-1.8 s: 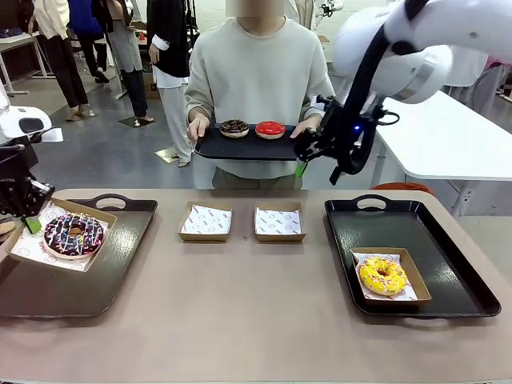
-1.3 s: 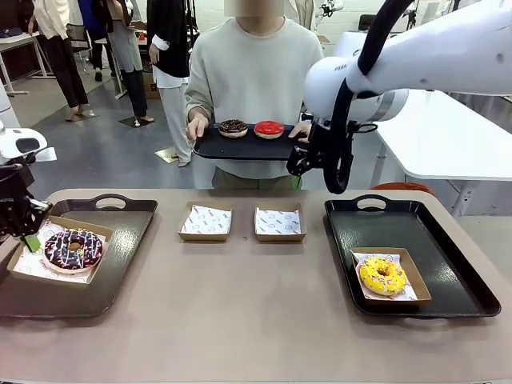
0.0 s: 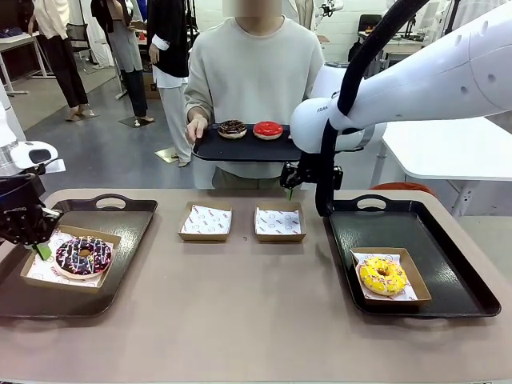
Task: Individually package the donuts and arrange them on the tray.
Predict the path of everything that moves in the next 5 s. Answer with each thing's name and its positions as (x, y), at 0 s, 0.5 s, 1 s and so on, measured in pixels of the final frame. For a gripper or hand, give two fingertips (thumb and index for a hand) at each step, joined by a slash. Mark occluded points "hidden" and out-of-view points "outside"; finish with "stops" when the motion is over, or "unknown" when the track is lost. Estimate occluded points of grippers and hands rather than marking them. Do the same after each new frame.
chocolate donut with white drizzle and sprinkles: (83, 258) (86, 263) (89, 265) (92, 267) (93, 271) (95, 272) stops
paper-lined cardboard box: (71, 258) (75, 265) (77, 266) (80, 269) (83, 273) (84, 274) stops
paper-lined cardboard box: (279, 222) (279, 222) (279, 222) (279, 222) (279, 222) (279, 222) (280, 222) (279, 221) (278, 221) (282, 206) (294, 172)
robot's left gripper: (44, 258)/(44, 258) (49, 262)/(49, 262) (51, 264)/(51, 264) (55, 265)/(55, 265) (58, 269)/(57, 269) (65, 270)/(55, 270) (76, 266)/(43, 267) (77, 266)/(42, 267) (79, 264)/(38, 264) (83, 224)/(53, 237) outside
robot's right gripper: (322, 200)/(290, 198) (316, 208)/(284, 207) (320, 219)/(289, 217) (318, 224)/(287, 222) (316, 223)/(286, 222) (309, 226)/(291, 225) (306, 224)/(295, 224) (300, 223)/(299, 223) (300, 223)/(299, 223) (308, 196)/(307, 196) (322, 168)/(321, 167)

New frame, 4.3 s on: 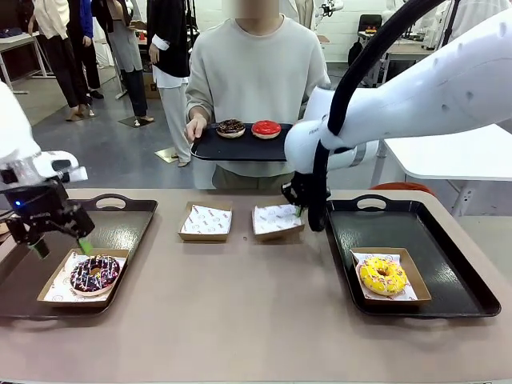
paper-lined cardboard box: (278, 220) (289, 186) (294, 166) (290, 165) (290, 164) (290, 164) (290, 164) (290, 164) (290, 164) (315, 159) (345, 152)
red glazed donut: (266, 130) (265, 129) (265, 128) (264, 129) (262, 123) (268, 131) (283, 157) (287, 164) (286, 164) (309, 159) (338, 152)
chocolate donut with golden sprinkles: (230, 128) (229, 128) (229, 128) (229, 129) (229, 131) (228, 133) (227, 135) (226, 135) (220, 134) stops
small black serving tray: (250, 142) (248, 141) (247, 141) (248, 141) (248, 144) (248, 146) (248, 148) (246, 147) (239, 146) stops
hand on the left: (198, 136)/(192, 142) (196, 131)/(189, 141) (215, 124)/(215, 132) (257, 121)/(275, 119) (254, 123)/(277, 122) (256, 131)/(279, 126) (268, 155)/(293, 153) (238, 127)/(260, 125) (195, 138)/(193, 143) (188, 142)/(180, 149) (190, 142)/(182, 148)
robot's left gripper: (85, 252)/(47, 256) (39, 194)/(27, 221) outside outside outside outside outside outside outside outside outside
robot's right gripper: (300, 214)/(299, 214) (321, 175)/(321, 175) (319, 161)/(318, 161) (315, 163)/(314, 163) (315, 161)/(314, 161) (315, 161)/(314, 161) (315, 161)/(314, 161) (315, 161)/(314, 161) (315, 161)/(314, 161) (315, 161)/(314, 161) (322, 156)/(321, 156)

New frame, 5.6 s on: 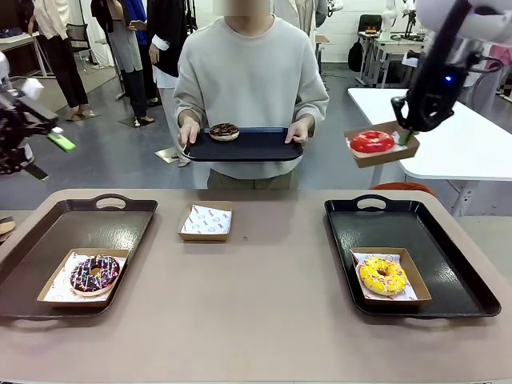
paper-lined cardboard box: (382, 144) (382, 160) (382, 176) (382, 186) (382, 186) (382, 186) (380, 189) (374, 197) (368, 205) (363, 213) (361, 216)
red glazed donut: (372, 144) (373, 160) (374, 177) (374, 186) (374, 186) (374, 186) (372, 190) (366, 198) (360, 206) (357, 215) (355, 218)
hand on the left: (192, 142)/(185, 146) (196, 142)/(189, 146) (199, 142)/(193, 146) stops
robot's left gripper: (70, 151)/(47, 179) (131, 178)/(96, 190) (164, 200)/(130, 205) (172, 219)/(139, 221) (176, 221)/(143, 223) (176, 221)/(143, 223) (176, 215)/(142, 218) (185, 207)/(151, 208) (193, 212)/(159, 212) (192, 216)/(158, 216) (192, 221)/(158, 221)
robot's right gripper: (403, 145)/(402, 144) (405, 176)/(404, 176) (401, 186)/(401, 186) (402, 184)/(401, 184) (402, 184)/(401, 184) (402, 184)/(401, 184) (403, 186)/(402, 186) (393, 199)/(393, 199) (388, 203)/(388, 203) (384, 213)/(383, 213) (382, 216)/(381, 216)

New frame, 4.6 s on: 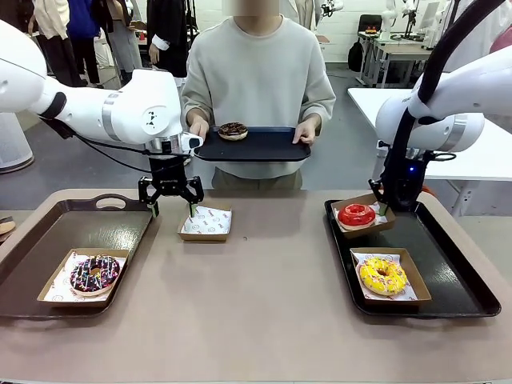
paper-lined cardboard box: (206, 222) (206, 222) (206, 222) (206, 222) (206, 222) (206, 222) (204, 222) (204, 211) (204, 201) (206, 175) (208, 160)
hand on the left: (202, 140)/(195, 146) (201, 141)/(195, 146) (202, 142)/(196, 146) (203, 143)/(197, 148) (204, 143)/(197, 148) (205, 144)/(198, 149) (206, 143)/(198, 148) (205, 140)/(197, 147) (204, 137)/(196, 146) (222, 133)/(229, 139) (232, 134)/(250, 139)
robot's left gripper: (192, 216)/(158, 216) (191, 222)/(158, 222) (196, 219)/(164, 219) (198, 217)/(167, 216) (197, 219)/(168, 218) (193, 220)/(173, 220) (186, 219)/(181, 219) (183, 217)/(183, 217) (182, 192)/(181, 192) (183, 156)/(183, 156) (184, 153)/(184, 153)
robot's right gripper: (383, 214)/(383, 214) (382, 216)/(381, 216) (380, 216)/(380, 216) (380, 217)/(380, 217) (380, 221)/(379, 220) (392, 220)/(367, 216) (393, 220)/(367, 216) (397, 215)/(365, 209) (425, 173)/(404, 150) (475, 185)/(477, 152) (473, 195)/(480, 164)

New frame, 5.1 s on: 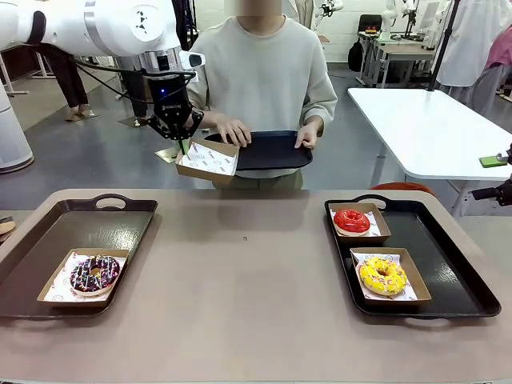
paper-lined cardboard box: (208, 160) (208, 161) (208, 162) (208, 163) (207, 162) (204, 160) (150, 161) (95, 183) (91, 205) (100, 211) (105, 212)
chocolate donut with golden sprinkles: (234, 136) (230, 128) (222, 136) (212, 154) (207, 161) (206, 158) (157, 161) (105, 185) (100, 206) (108, 212) (113, 212)
small black serving tray: (256, 150) (253, 150) (252, 150) (251, 150) (248, 150) (241, 151) (234, 151) (235, 151) (249, 148) (279, 141) (317, 132)
hand on the left: (232, 135)/(250, 142) (225, 126)/(249, 131) (221, 127)/(245, 129) (220, 134)/(241, 132) (211, 124)/(226, 125) (195, 134)/(194, 141) (184, 143)/(177, 149) (183, 146)/(177, 150) (196, 144)/(191, 151) (234, 141)/(231, 149) (284, 137)/(284, 146)
hand on the right: (296, 147)/(303, 146) (293, 148)/(301, 147) (291, 148)/(300, 147) (291, 148)/(299, 147) (288, 148)/(297, 147) (282, 149)/(290, 148) (277, 148)/(286, 148) (278, 146)/(286, 148) (289, 143)/(298, 143) (310, 134)/(320, 132) (335, 123)/(347, 118)
robot's left gripper: (184, 153)/(184, 153) (184, 153)/(184, 153) (184, 153)/(184, 153) (184, 153)/(184, 153) (184, 153)/(184, 153) (184, 153)/(184, 153) (125, 146)/(124, 146) (62, 175)/(62, 175) (73, 202)/(72, 202) (73, 202)/(73, 202) (80, 204)/(79, 204)

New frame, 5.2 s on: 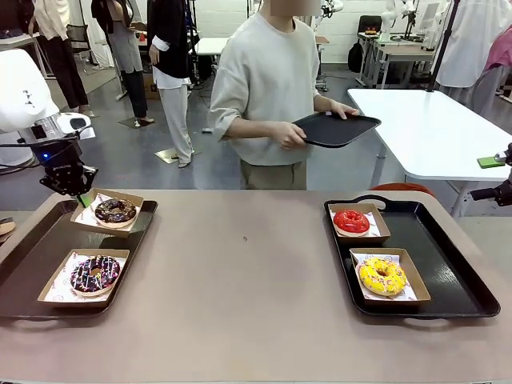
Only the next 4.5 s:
paper-lined cardboard box: (107, 212) (111, 217) (114, 219) (117, 220) stops
chocolate donut with golden sprinkles: (115, 213) (119, 218) (121, 220) stops
small black serving tray: (332, 129) (353, 124) (381, 128) (408, 135) (426, 147) stops
hand on the left: (305, 136)/(305, 145) (345, 135)/(346, 142) (388, 143)/(389, 147) (426, 151)/(427, 155) (447, 160)/(445, 166) stops
hand on the right: (345, 118)/(358, 113) (354, 113)/(369, 107) (370, 115)/(373, 110) (390, 122)/(391, 117) (408, 132)/(409, 127) (411, 134)/(413, 130) stops
robot's left gripper: (85, 206)/(85, 206) (90, 211)/(90, 211) (91, 212)/(91, 212) (97, 212)/(97, 212) (108, 210)/(85, 211) (110, 211)/(81, 212) (109, 209)/(79, 211) (89, 179)/(68, 191) outside outside

